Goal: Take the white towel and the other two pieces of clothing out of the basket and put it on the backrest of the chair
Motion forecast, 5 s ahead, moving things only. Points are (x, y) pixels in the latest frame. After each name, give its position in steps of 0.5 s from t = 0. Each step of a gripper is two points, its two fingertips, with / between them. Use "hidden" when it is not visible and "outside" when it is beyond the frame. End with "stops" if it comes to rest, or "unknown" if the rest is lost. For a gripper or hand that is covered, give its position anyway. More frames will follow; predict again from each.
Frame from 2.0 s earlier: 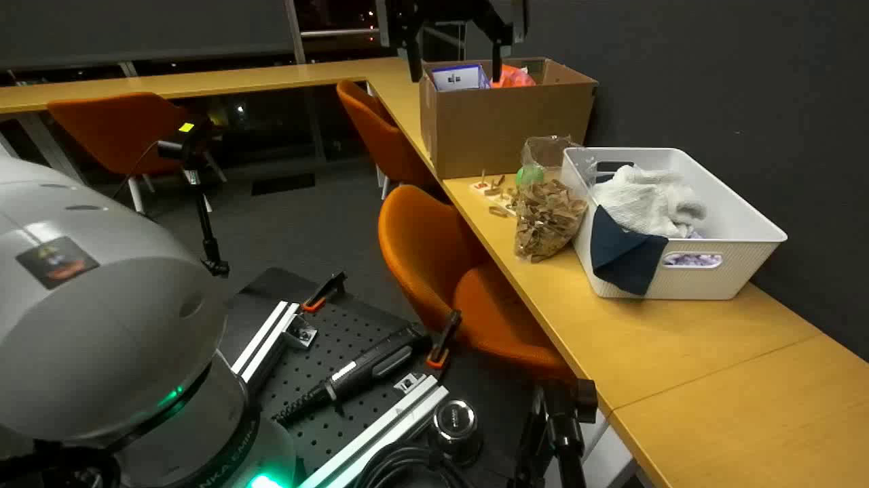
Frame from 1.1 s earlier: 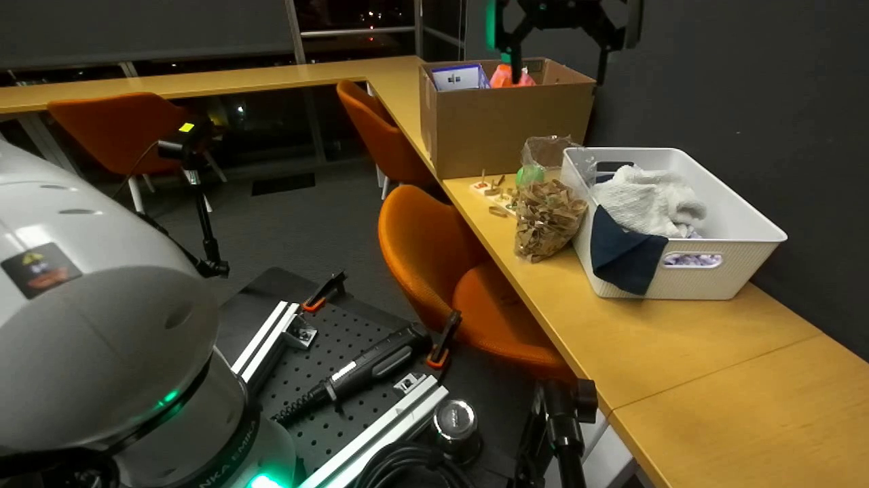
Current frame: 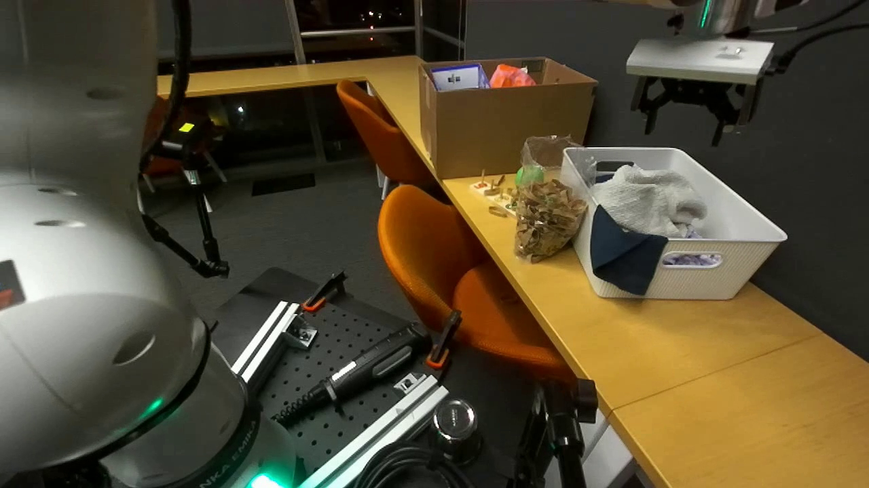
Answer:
white towel: (649, 205) (649, 205) (649, 205) (649, 205) (649, 206) (652, 204) (676, 187) (710, 139) (623, 92) (524, 29) (434, 47)
gripper: (713, 143)/(652, 134) (693, 183)/(641, 168) (676, 196)/(630, 178) (664, 205)/(626, 189) (660, 205)/(646, 199) (662, 199)/(660, 198) (728, 138)/(726, 137) outside outside outside outside

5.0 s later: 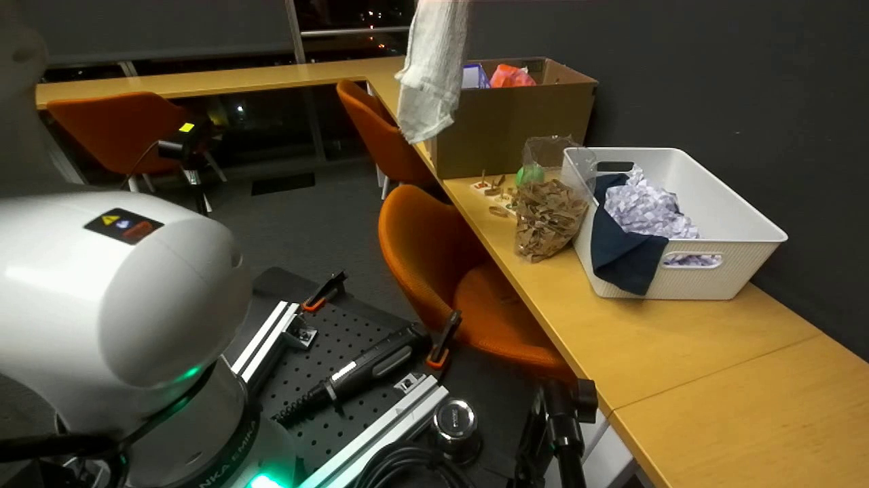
white towel: (434, 47) (491, 124) (490, 175) (448, 184) (406, 177) (392, 187) (399, 225) (399, 242) stops
gripper: outside outside (500, 66)/(498, 67) (434, 62)/(433, 63) (381, 56)/(379, 56) (359, 91)/(358, 91) (368, 88)/(349, 83) (429, 44)/(385, 41) outside (677, 19)/(609, 27) (704, 87)/(639, 83)

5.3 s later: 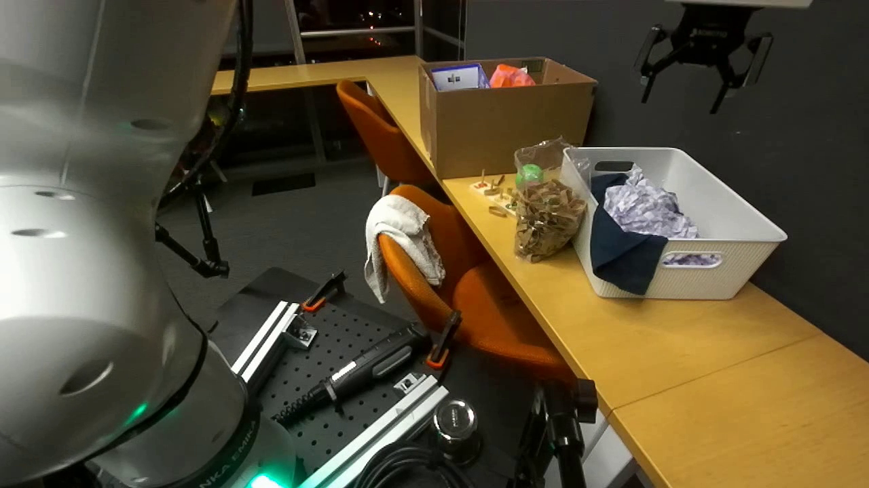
purple checkered garment: (653, 220) (653, 220) (653, 220) (653, 220) (653, 222) (653, 221) (660, 212) (651, 176) (629, 125) (566, 83) (450, 59)
gripper: (711, 113)/(648, 104) (714, 153)/(655, 140) (672, 188)/(623, 175) (662, 206)/(616, 193) (658, 209)/(627, 200) (648, 209)/(643, 207) (670, 187)/(669, 187) (720, 88)/(719, 88) outside outside outside

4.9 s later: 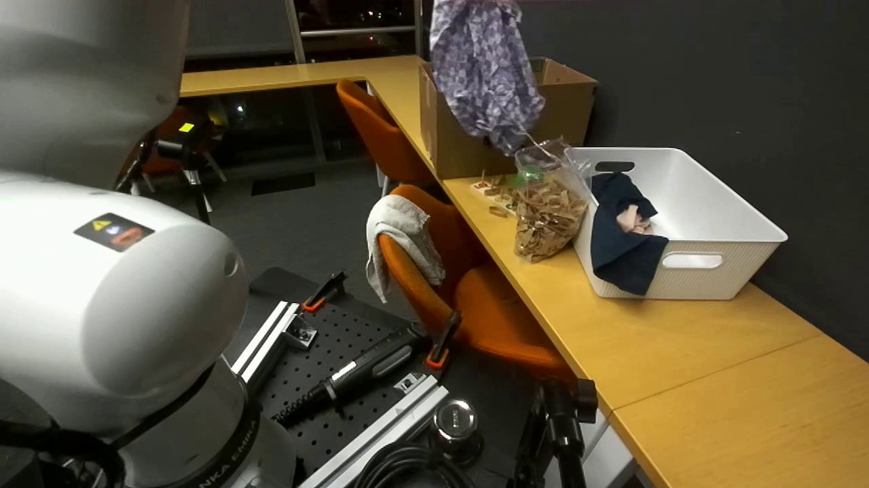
purple checkered garment: (485, 60) (415, 70) (461, 108) (485, 150) (461, 176) (436, 197) (414, 226) stops
gripper: outside outside outside (502, 29)/(501, 29) (455, 78)/(454, 78) (377, 79)/(377, 79) (363, 79)/(345, 79) (425, 38)/(385, 44) outside outside (781, 57)/(705, 56)

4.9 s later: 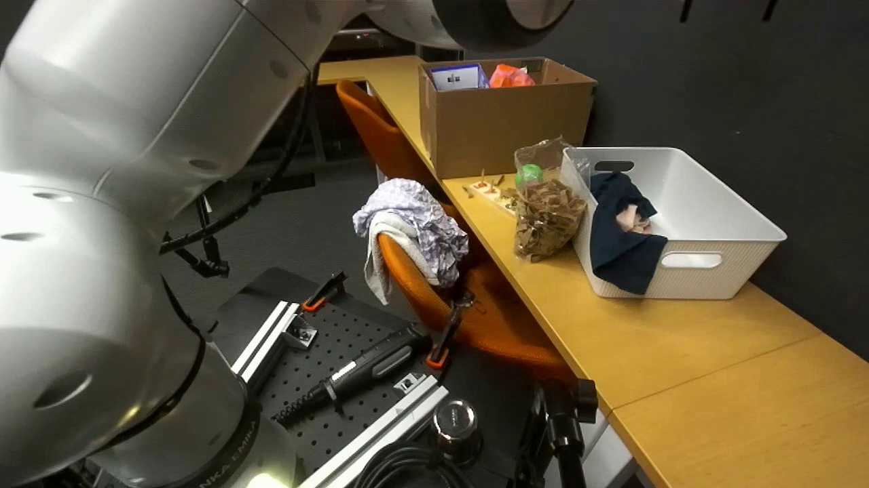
navy blue garment: (625, 239) (625, 239) (625, 239) (625, 239) (627, 231) (630, 222) (637, 201) (632, 160) (611, 111) (543, 77) (466, 66)
gripper: (764, 21)/(688, 23) (744, 149)/(683, 143) (658, 182)/(613, 177) (635, 195)/(594, 190) (622, 198)/(604, 196) (632, 183)/(629, 182) (671, 123)/(667, 123) (687, 34)/(683, 35) outside outside outside

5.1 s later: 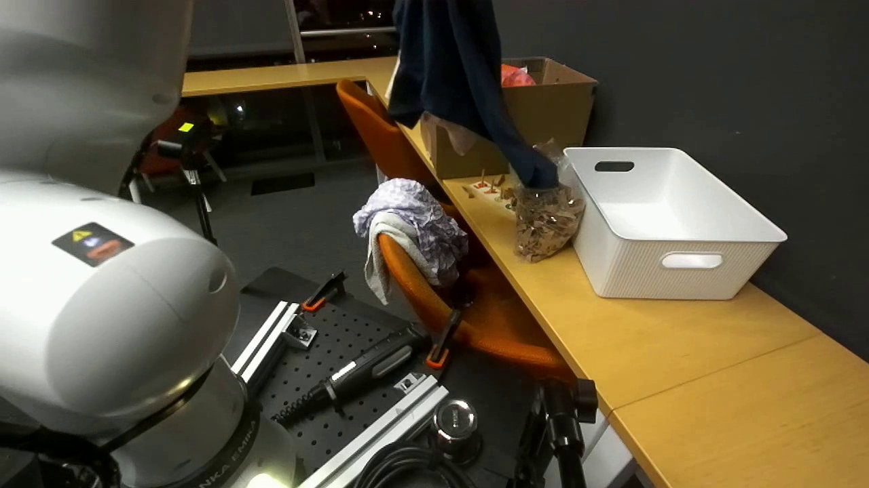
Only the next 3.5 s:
navy blue garment: (456, 65) (439, 86) (422, 108) (411, 130) (412, 153) (412, 171) stops
gripper: outside outside outside (416, 33)/(413, 33) (423, 72)/(420, 72) (418, 95)/(415, 95) (406, 97)/(404, 97) (398, 95)/(389, 96)

